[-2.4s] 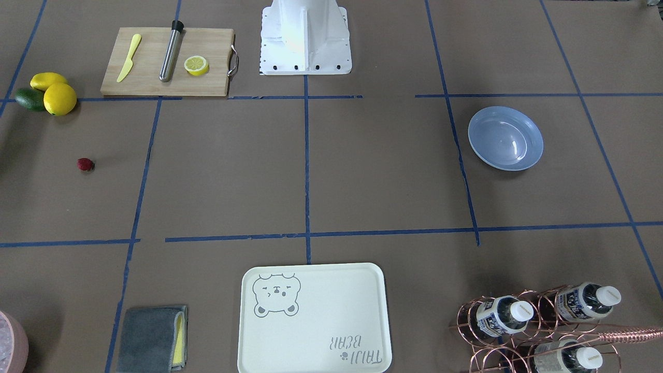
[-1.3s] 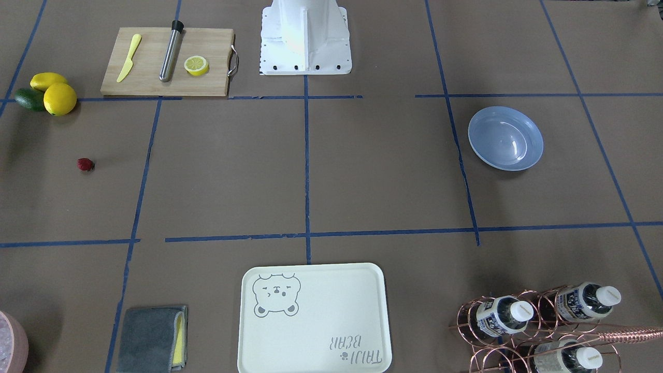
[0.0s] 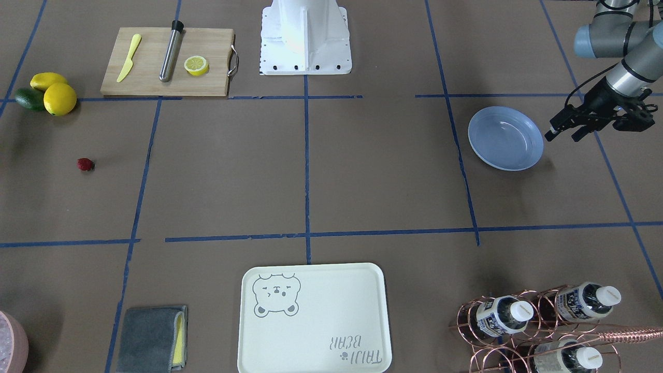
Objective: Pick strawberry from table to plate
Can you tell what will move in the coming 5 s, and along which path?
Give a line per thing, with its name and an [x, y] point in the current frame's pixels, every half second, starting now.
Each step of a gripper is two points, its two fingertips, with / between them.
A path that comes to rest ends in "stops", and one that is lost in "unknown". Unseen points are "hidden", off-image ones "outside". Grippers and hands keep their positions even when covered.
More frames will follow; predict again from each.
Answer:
blue plate: [506, 138] [506, 138] [506, 138] [506, 138] [506, 138] [505, 138] [504, 137] [503, 127] [477, 129] [418, 145] [359, 161]
robot's left gripper: [573, 140]/[547, 139] [558, 141]/[533, 141] [552, 143]/[533, 143] [545, 145]/[535, 145] [544, 145]/[534, 145] [540, 144]/[533, 144] [537, 144]/[532, 144] [528, 132]/[526, 132] [530, 128]/[529, 128] [468, 148]/[466, 148] [397, 155]/[396, 155]

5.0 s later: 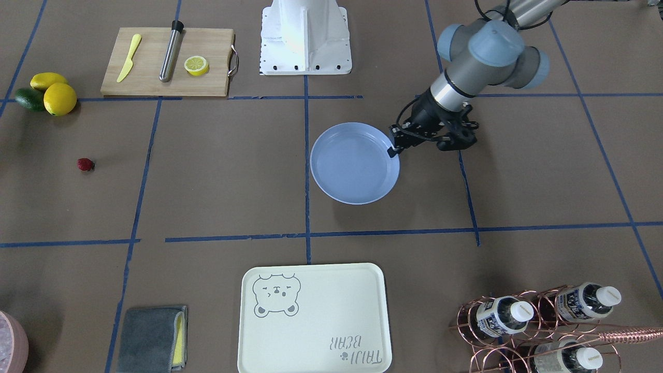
blue plate: [354, 163] [321, 155] [311, 156] stops
robot's left gripper: [392, 154]/[391, 155] [354, 147]/[353, 147] [345, 146]/[343, 146] [352, 144]/[335, 145] [384, 140]/[351, 143] [412, 145]/[377, 149] [416, 146]/[380, 150] [416, 146]/[380, 150] [416, 146]/[381, 150] [417, 147]/[381, 150] [425, 150]/[389, 154]
robot's right gripper: outside outside outside outside [48, 170]/[8, 174] [89, 168]/[52, 170] [95, 164]/[58, 166] [98, 165]/[65, 167] [100, 163]/[71, 165] [95, 165]/[79, 166] [94, 164]/[81, 165]

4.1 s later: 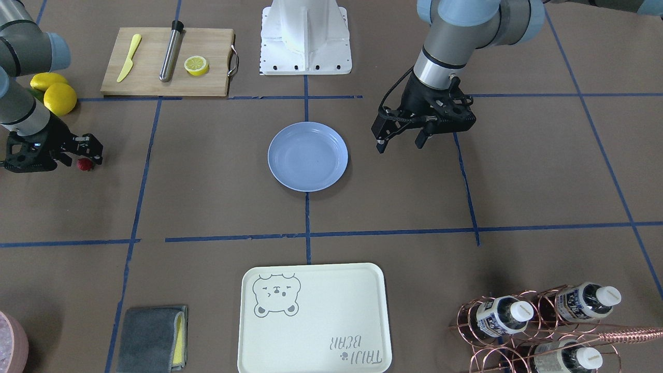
red strawberry: [85, 165] [87, 162] [89, 160] [149, 158] [227, 156] [306, 154] [309, 157] stops
robot's left gripper: [417, 147]/[381, 150] [417, 147]/[381, 150] [429, 152]/[393, 156] [494, 164]/[452, 167] [599, 173]/[550, 171] outside/[635, 172] outside/[648, 173] outside/[648, 173] outside/[649, 173] outside/[658, 172] outside
robot's right gripper: [100, 163]/[71, 165] [94, 165]/[80, 166] [95, 163]/[82, 164] [146, 165]/[132, 167] [260, 151]/[246, 153] [316, 156]/[302, 158] [317, 157]/[305, 159] [314, 160]/[302, 162] [324, 155]/[292, 158] [297, 134]/[258, 138] [182, 151]/[135, 158]

